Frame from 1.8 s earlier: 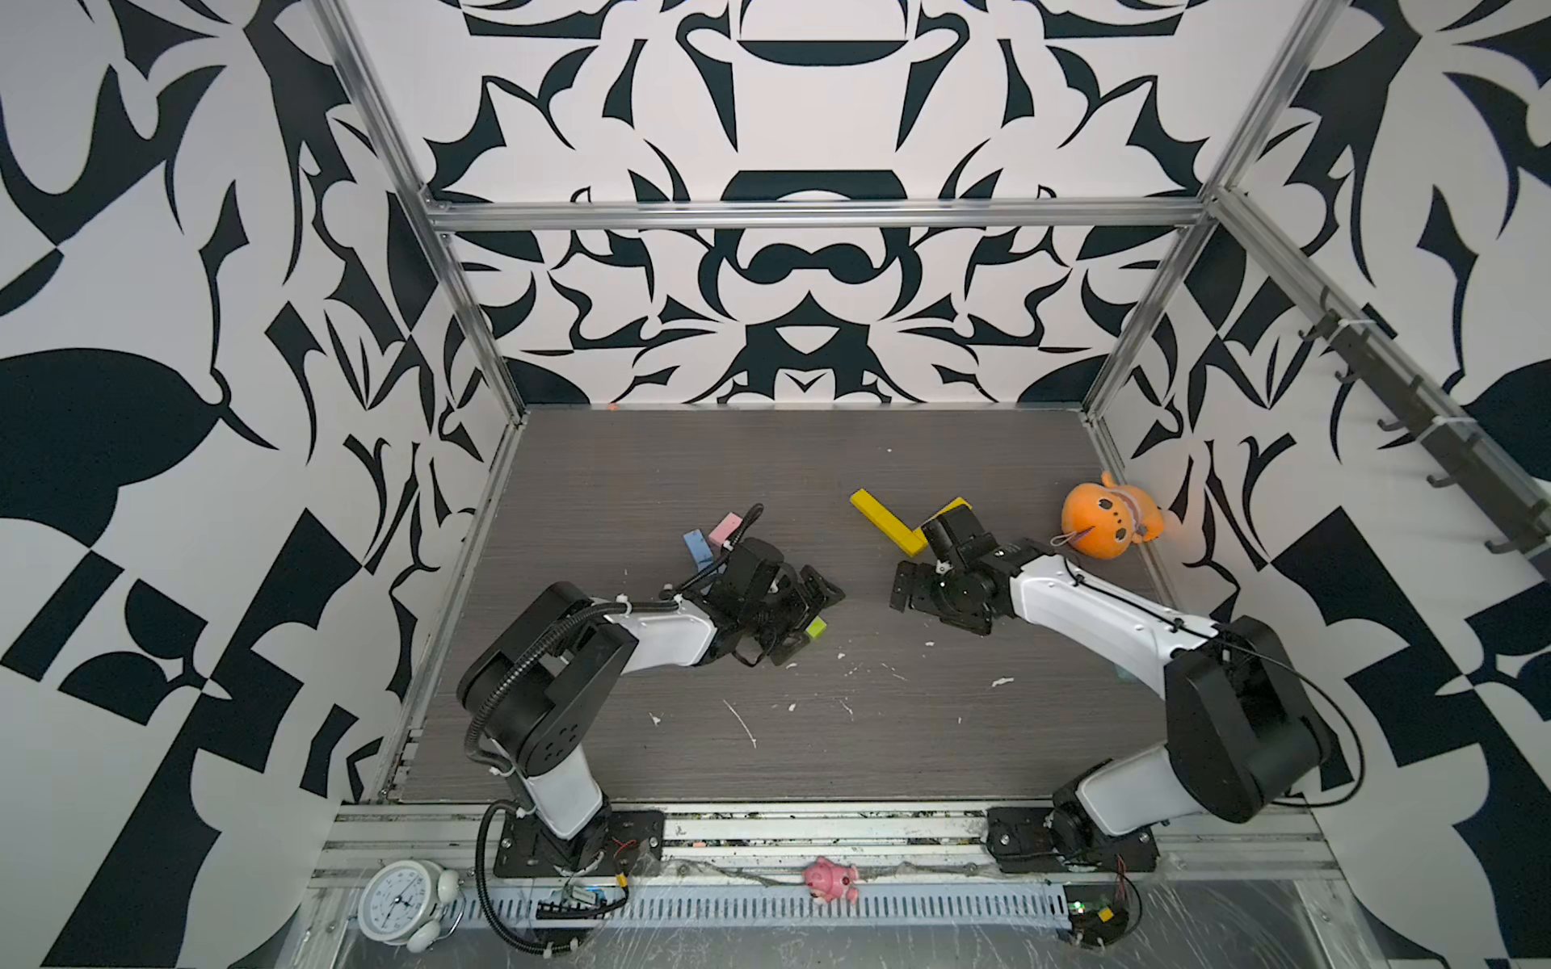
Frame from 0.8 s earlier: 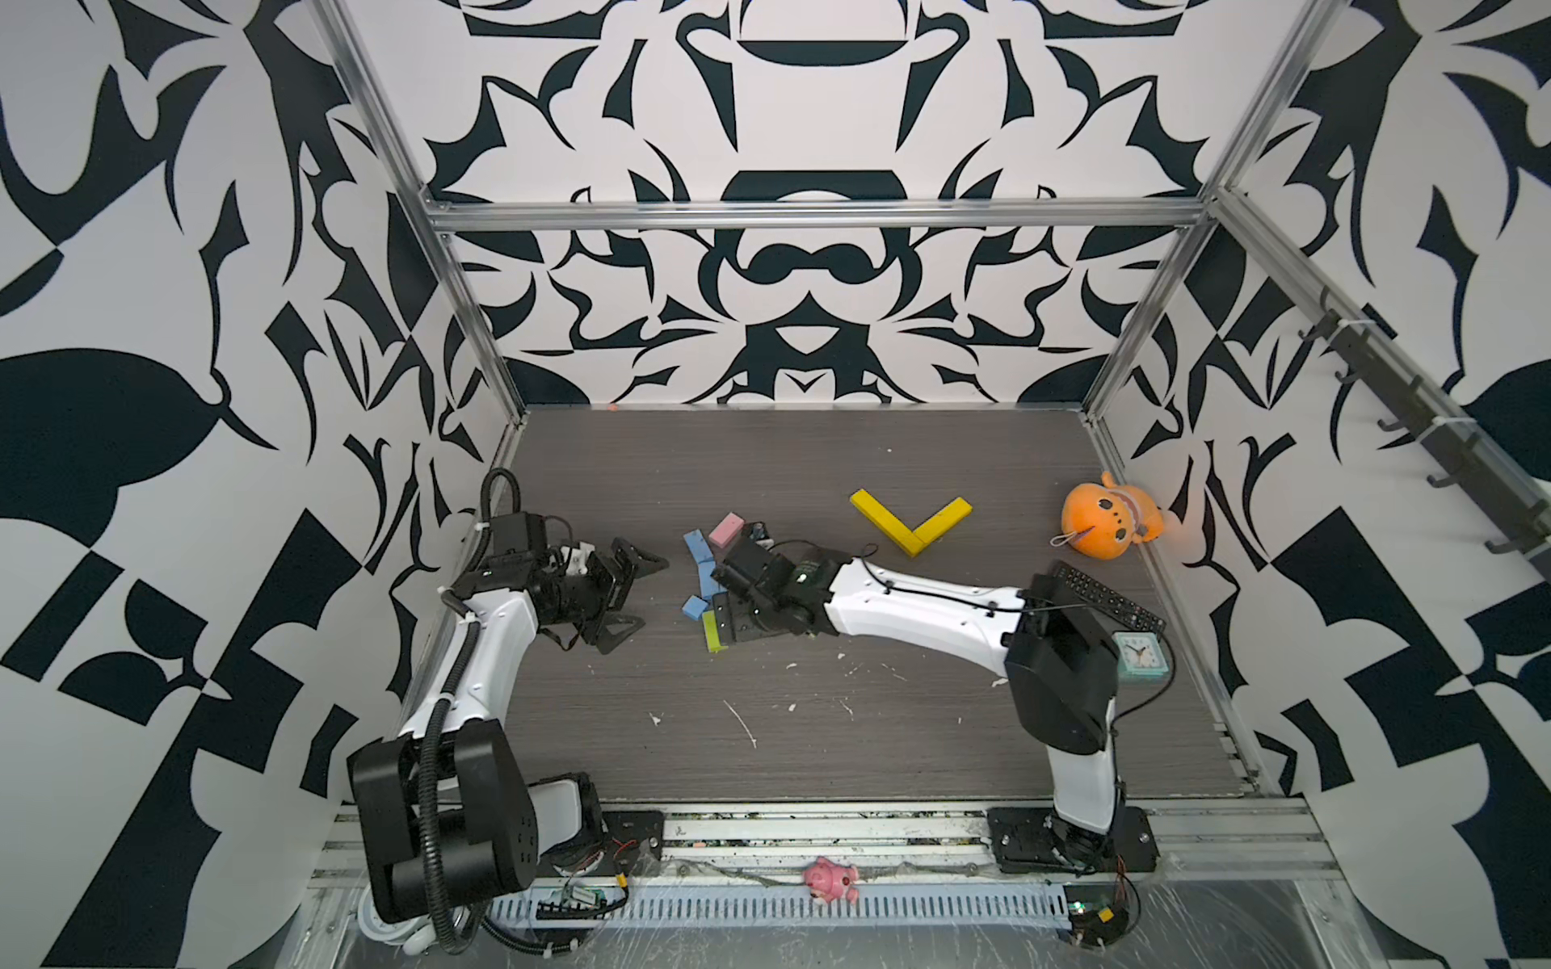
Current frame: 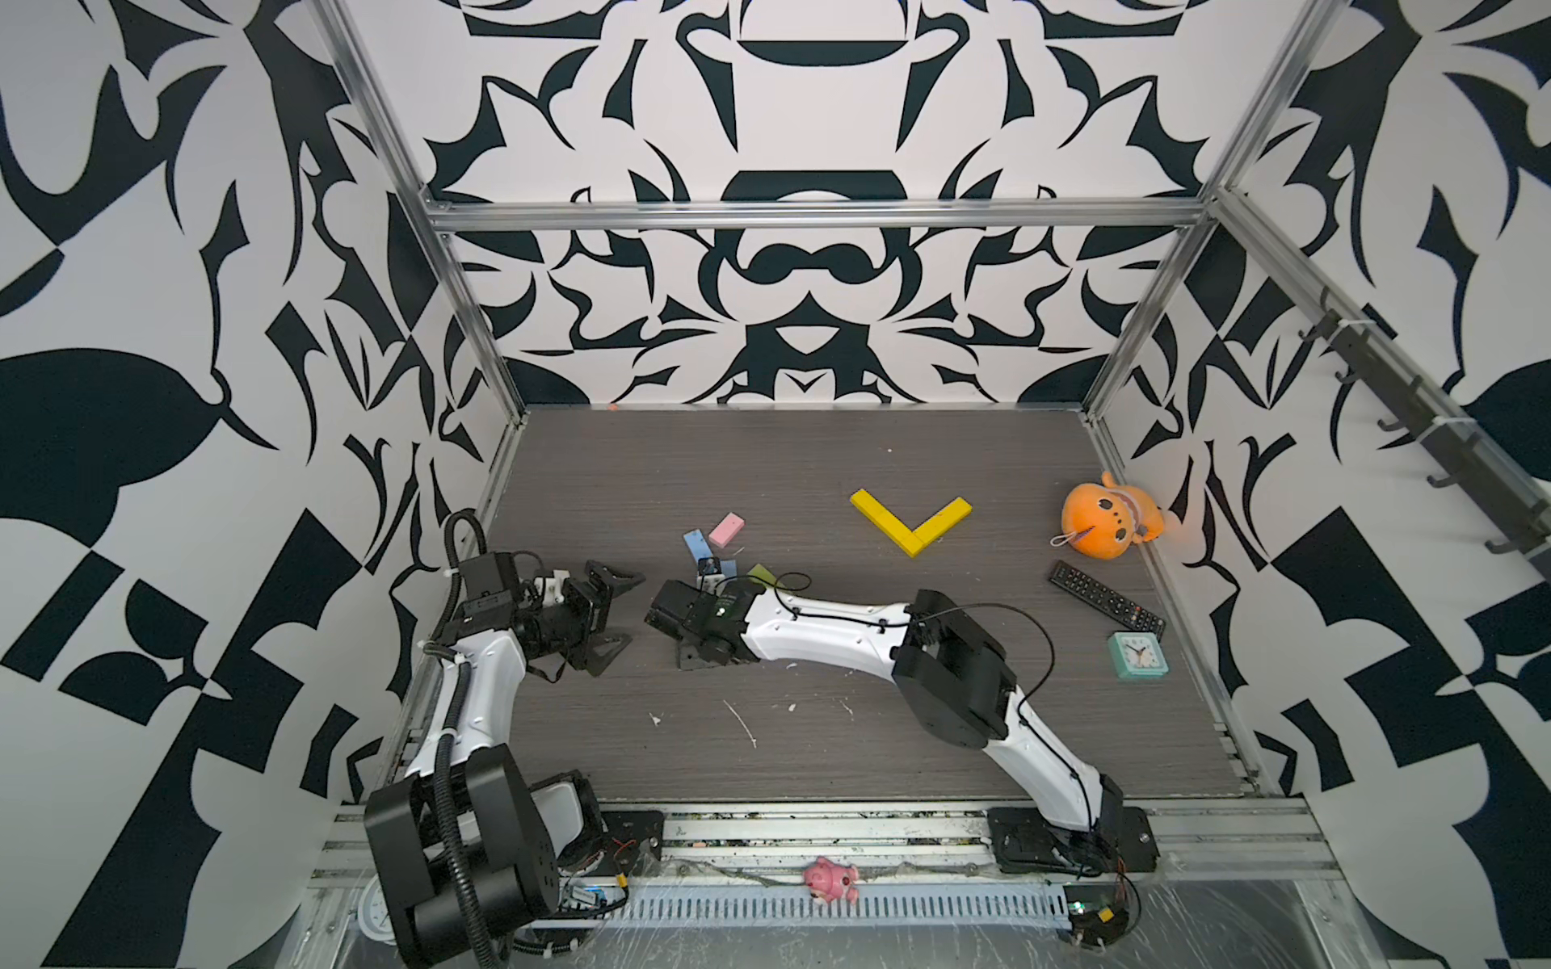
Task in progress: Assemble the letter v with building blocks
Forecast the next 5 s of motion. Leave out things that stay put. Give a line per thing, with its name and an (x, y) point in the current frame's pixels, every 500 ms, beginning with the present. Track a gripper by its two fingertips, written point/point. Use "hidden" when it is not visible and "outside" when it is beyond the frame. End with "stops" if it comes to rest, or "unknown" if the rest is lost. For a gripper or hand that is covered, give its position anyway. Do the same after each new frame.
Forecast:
short green block: hidden hidden hidden hidden hidden (875, 619) (876, 620) (875, 617) (859, 605) (843, 605) (837, 606)
left gripper: (630, 637)/(645, 579) (634, 636)/(649, 578) (677, 631)/(700, 579) (725, 632)/(762, 591) (729, 631)/(770, 592) (734, 630)/(778, 594) (734, 629)/(778, 591) (734, 629)/(778, 591) (734, 634)/(778, 597) stops
right gripper: (683, 666)/(681, 637) (689, 650)/(687, 624) (790, 626)/(777, 601) (884, 636)/(857, 614) (889, 632)/(862, 611) (889, 625)/(863, 605) (891, 627)/(864, 608) (890, 624)/(863, 605) (872, 615)/(847, 593) (855, 615)/(831, 593) (849, 615)/(825, 594)

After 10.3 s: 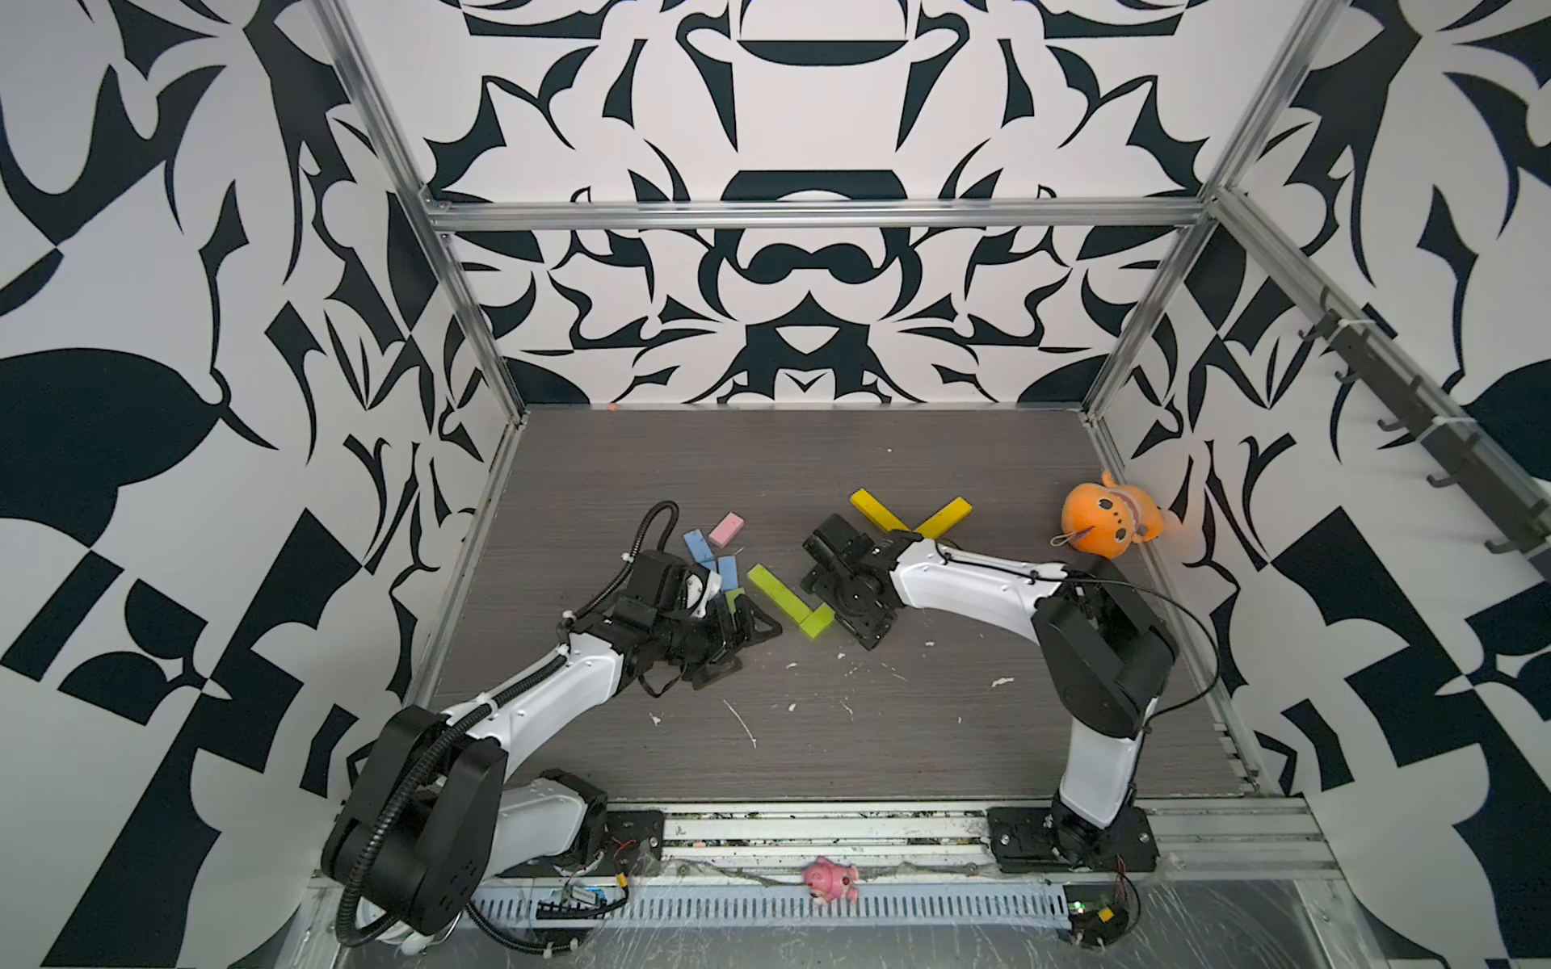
short green block: (739, 610) hidden hidden hidden hidden (739, 610) (739, 610) (739, 610) (737, 610) hidden (900, 650)
left gripper: (739, 664)/(783, 630) (771, 676)/(817, 642) (800, 652)/(841, 613) (802, 648)/(845, 610) (796, 651)/(839, 615) (737, 608)/(791, 586) (706, 621)/(768, 615) (711, 620)/(763, 616) (743, 608)/(775, 607) (822, 615)/(854, 619) (886, 644)/(920, 653)
right gripper: (865, 644)/(809, 586) (899, 547)/(889, 514) (889, 555)/(904, 514) (897, 553)/(909, 512) (897, 555)/(909, 513) (898, 558)/(909, 517) (902, 568)/(911, 527) (902, 572)/(912, 531) (911, 568)/(920, 527) (961, 555)/(964, 514) (1052, 577)/(1059, 535)

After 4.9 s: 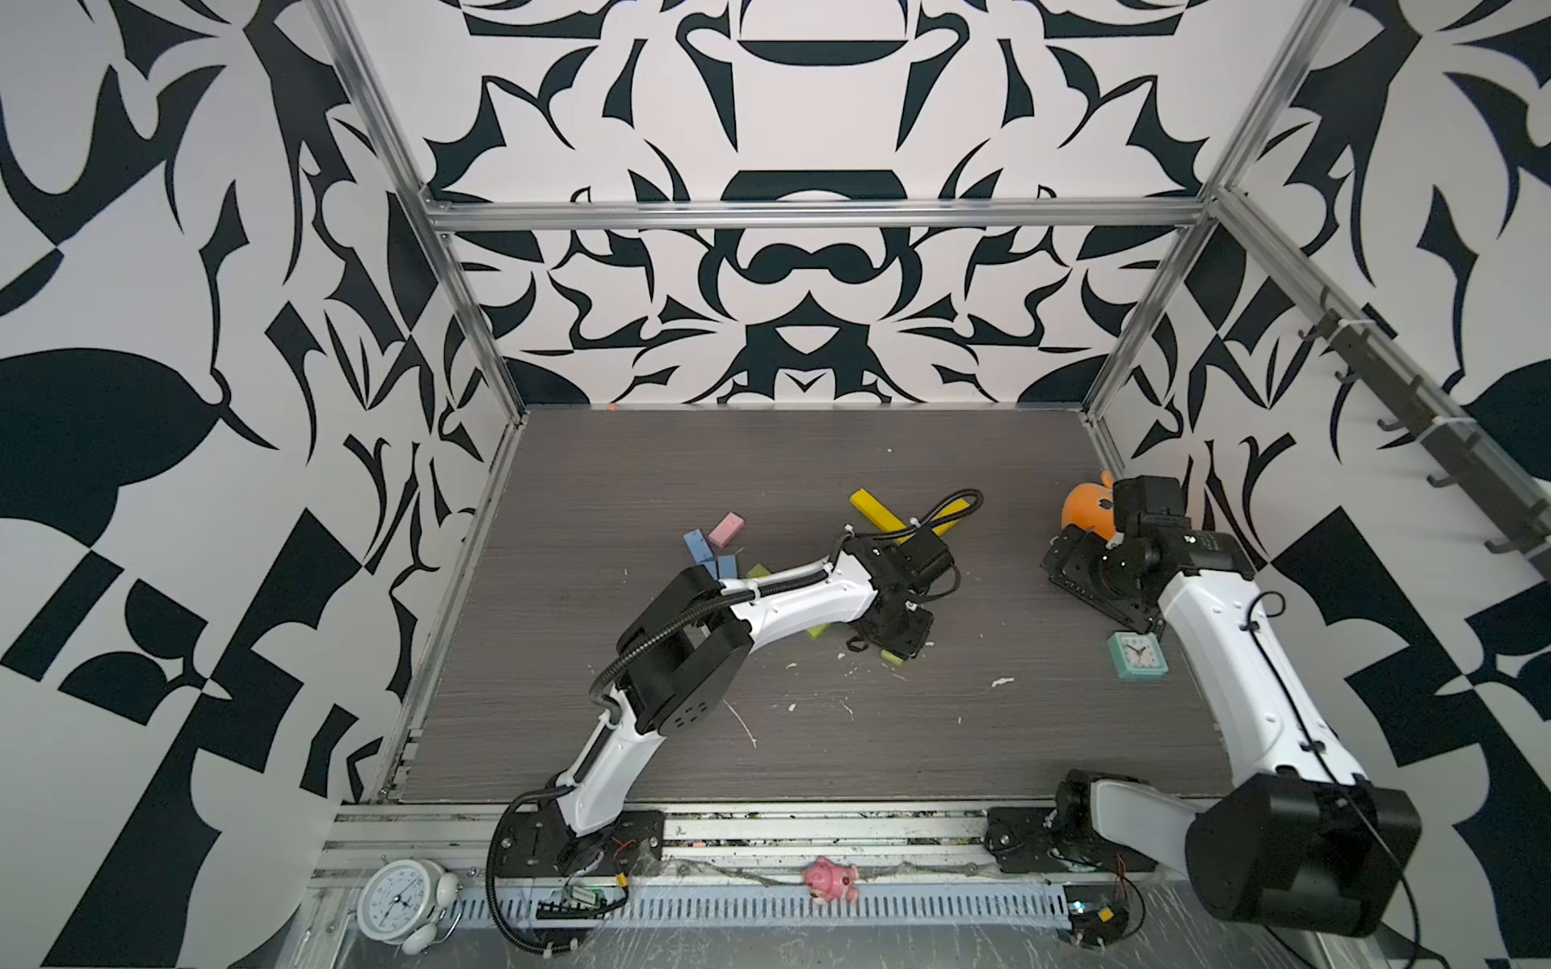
short green block: (897, 647) (911, 661) (911, 661) (911, 661) (909, 650) (896, 596) (885, 583) (874, 580) (864, 580) stops
left gripper: (882, 644)/(914, 652) (902, 644)/(948, 656) (839, 587)/(898, 585) (783, 606)/(833, 577) (761, 613)/(807, 574) (761, 613)/(805, 574) (750, 608)/(789, 567) stops
right gripper: (1052, 577)/(1059, 535) (1052, 577)/(1059, 535) (1006, 589)/(1012, 553) (956, 648)/(926, 617) (926, 653)/(897, 638) (913, 600)/(884, 582) (901, 588)/(873, 569) (889, 585)/(863, 566) (880, 585)/(854, 564) stops

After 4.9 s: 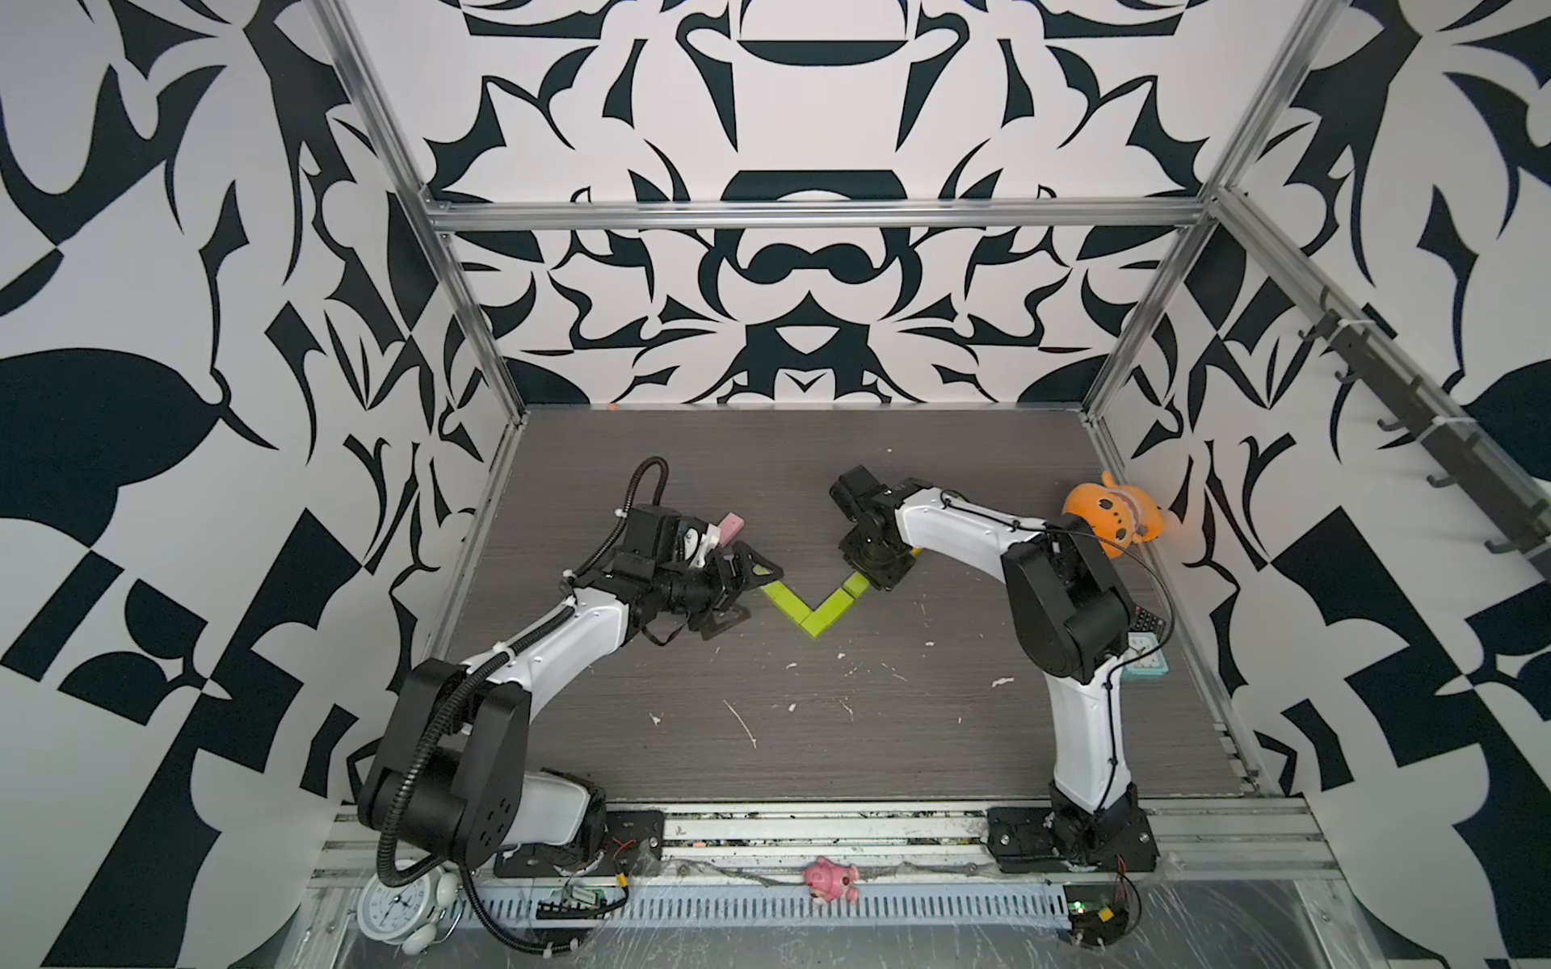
left gripper: (746, 610)/(783, 572) (748, 614)/(783, 575) (749, 615)/(783, 577) (749, 615)/(783, 577) (749, 615)/(783, 577) (748, 616)/(782, 578) (724, 595)/(764, 562) (681, 567)/(735, 547) (664, 577)/(728, 571) (673, 577)/(728, 569) (679, 577)/(723, 569)
right gripper: (877, 586)/(851, 564) (877, 586)/(851, 564) (877, 587)/(850, 565) (875, 589)/(849, 567) (872, 591)/(848, 569) (874, 592)/(845, 566) (882, 581)/(836, 546) (876, 556)/(836, 513) (848, 550)/(850, 502) (848, 570)/(848, 524) (848, 572)/(848, 526)

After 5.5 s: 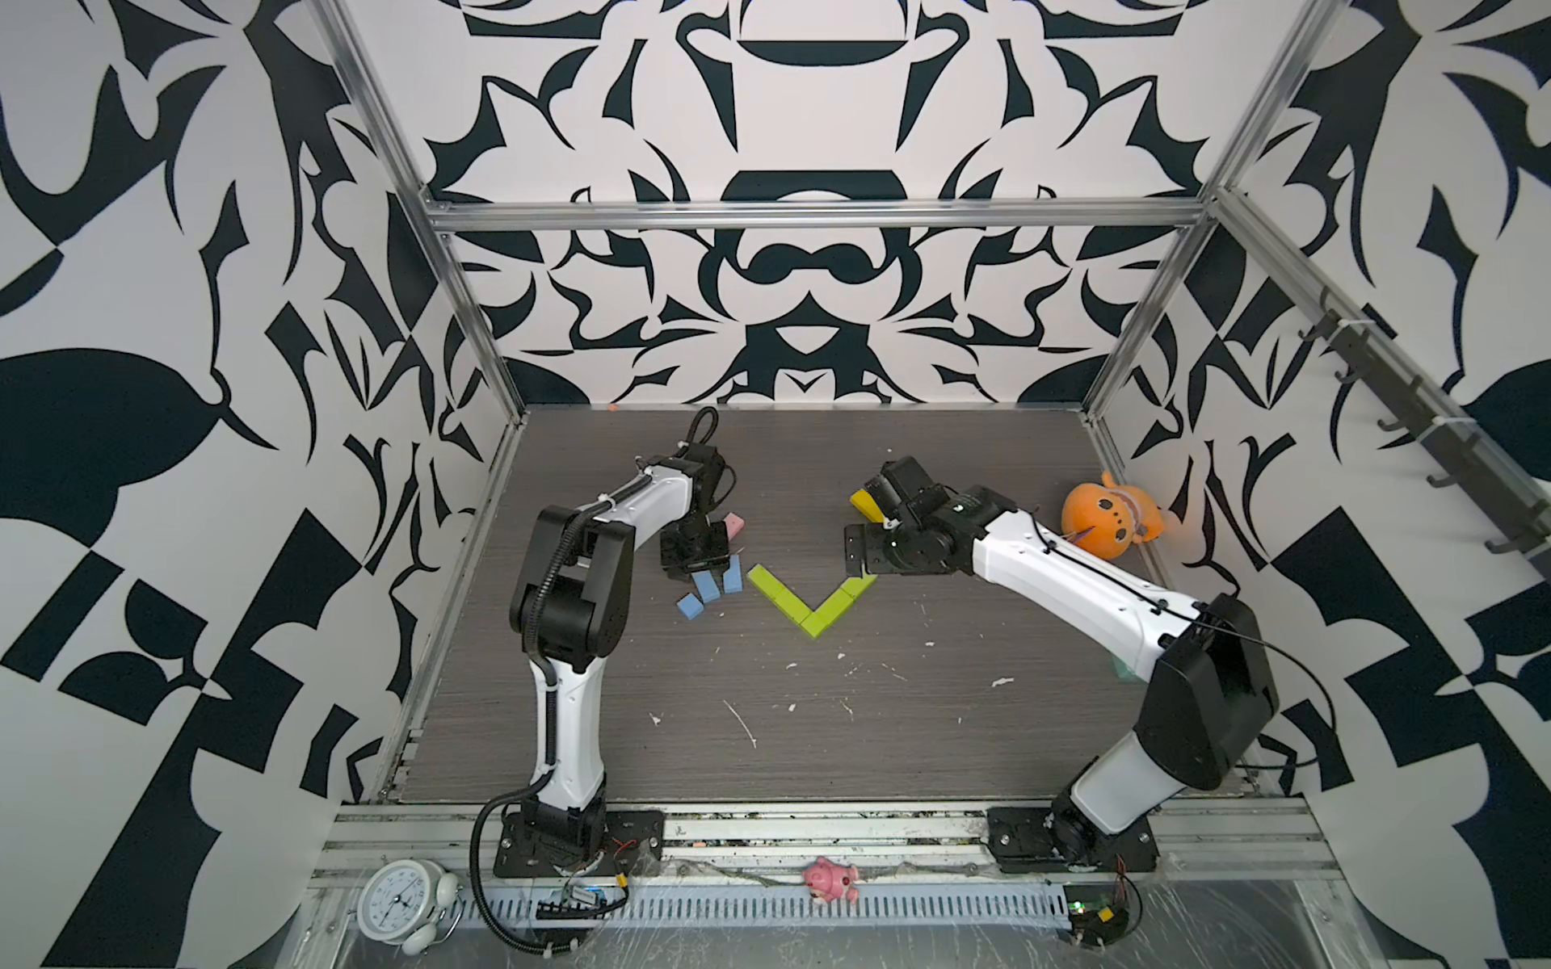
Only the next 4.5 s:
blue rectangular block: (705, 584) (695, 586) (612, 516) (590, 535) (574, 561) (567, 572) (567, 572) hidden hidden hidden
left gripper: (686, 577)/(717, 569) (679, 579)/(710, 574) (592, 513)/(622, 499) (571, 533)/(599, 516) (554, 559)/(581, 540) (551, 568)/(585, 532) (566, 581)/(606, 528) (584, 603)/(622, 549) stops
right gripper: (848, 574)/(848, 528) (851, 577)/(851, 531) (821, 558)/(814, 512) (776, 574)/(768, 531) (731, 591)/(721, 551) (703, 602)/(694, 562) stops

